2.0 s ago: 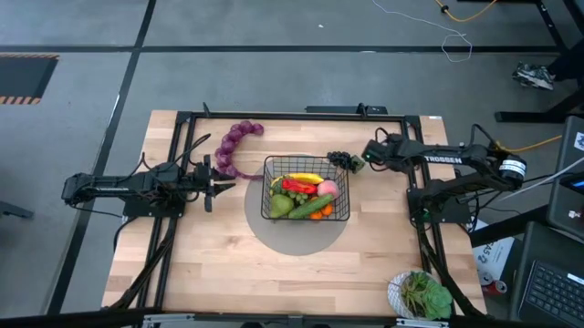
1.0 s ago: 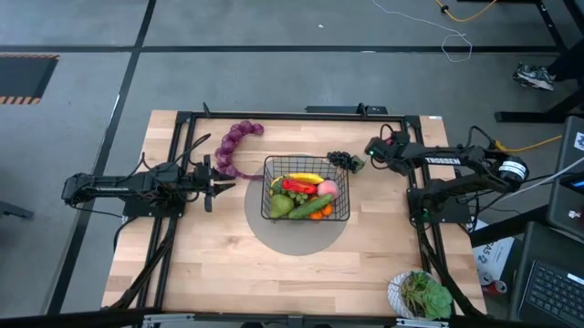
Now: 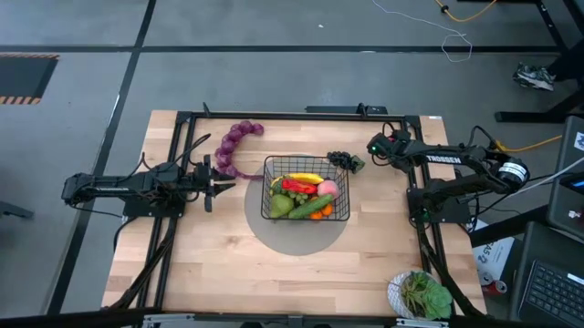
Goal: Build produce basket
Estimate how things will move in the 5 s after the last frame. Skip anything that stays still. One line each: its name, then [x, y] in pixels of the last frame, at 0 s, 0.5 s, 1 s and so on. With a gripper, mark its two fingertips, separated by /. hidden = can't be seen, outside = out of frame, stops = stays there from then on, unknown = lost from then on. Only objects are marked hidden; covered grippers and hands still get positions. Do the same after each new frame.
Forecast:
red bell pepper: [388, 148] hidden hidden [324, 141] [322, 162] [328, 171] [328, 172] [328, 173] [325, 177] [318, 188] [318, 189]
robot's right gripper: [387, 147]/[399, 151] [378, 151]/[390, 153] [363, 136]/[376, 136] [323, 151]/[330, 141] [325, 171]/[331, 160] [331, 182]/[337, 171] [331, 184]/[337, 172] [330, 186]/[335, 173] [330, 185]/[336, 168] [332, 177]/[339, 159] [345, 169]/[356, 153]

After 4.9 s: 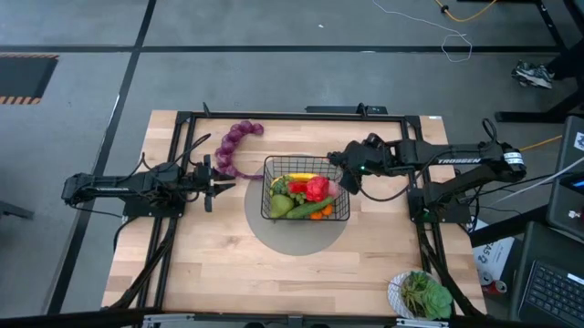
robot's right gripper: [340, 170]/[351, 153] [328, 189]/[334, 173] [318, 205]/[322, 188] [332, 194]/[337, 176] [358, 156]/[373, 142] [375, 152]/[393, 142] [361, 163]/[377, 155] [353, 165]/[368, 160] [350, 164]/[363, 159] [354, 166]/[360, 163] [357, 164]/[357, 164]

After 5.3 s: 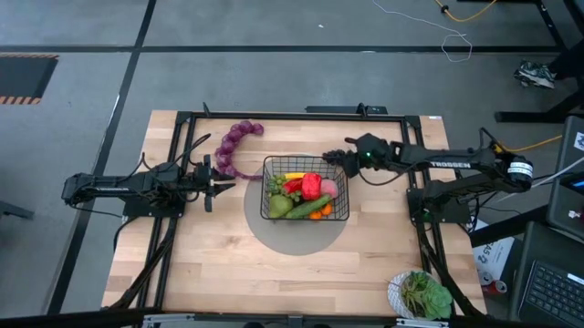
dark grape bunch: [339, 159] [341, 145] [322, 139] [312, 147] [312, 159] [315, 169] [319, 177] [324, 182] [329, 188] [331, 195] [333, 201]
robot's right gripper: [351, 156]/[351, 156] [345, 136]/[345, 136] [329, 133]/[329, 133] [321, 138]/[321, 138] [320, 152]/[320, 152] [322, 162]/[322, 162] [326, 174]/[326, 174] [332, 179]/[332, 179] [334, 180]/[334, 180] [334, 190]/[334, 190] [335, 192]/[335, 189]

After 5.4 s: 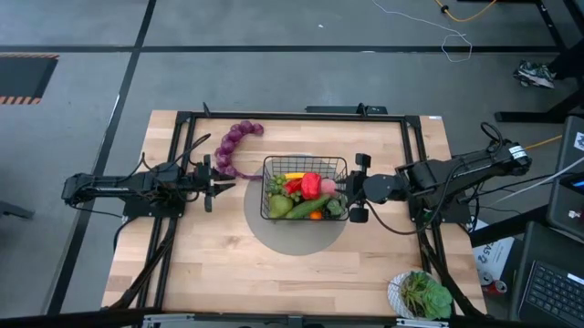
robot's right gripper: [335, 189]/[335, 183] [321, 179]/[322, 172] [312, 135]/[315, 129] [303, 122]/[306, 116] [326, 144]/[328, 139] [310, 136]/[313, 131] [272, 117]/[274, 112] [243, 108]/[245, 104] [243, 112]/[247, 105] [260, 119]/[266, 112] [250, 144]/[253, 136]

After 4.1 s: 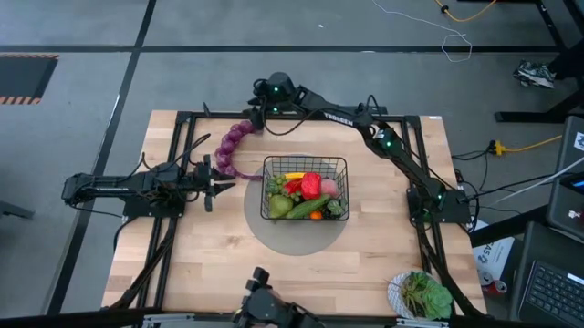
robot's right gripper: [243, 111]/[247, 103] [260, 120]/[266, 113] [248, 152]/[251, 143] [252, 139]/[256, 128] [299, 151]/[301, 141] [349, 158]/[350, 155] [362, 189]/[362, 188] [357, 194]/[357, 194] [364, 187]/[364, 187] stops

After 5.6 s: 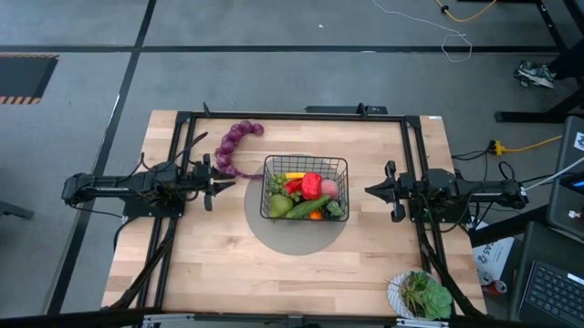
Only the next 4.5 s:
robot's left gripper: [236, 177]/[236, 182] [230, 163]/[231, 168] [226, 150]/[227, 154] [226, 145]/[230, 147] [223, 131]/[228, 134] [225, 133]/[230, 135] [223, 133]/[232, 136] [223, 139]/[234, 142] [225, 148]/[236, 151] [222, 145]/[233, 149]

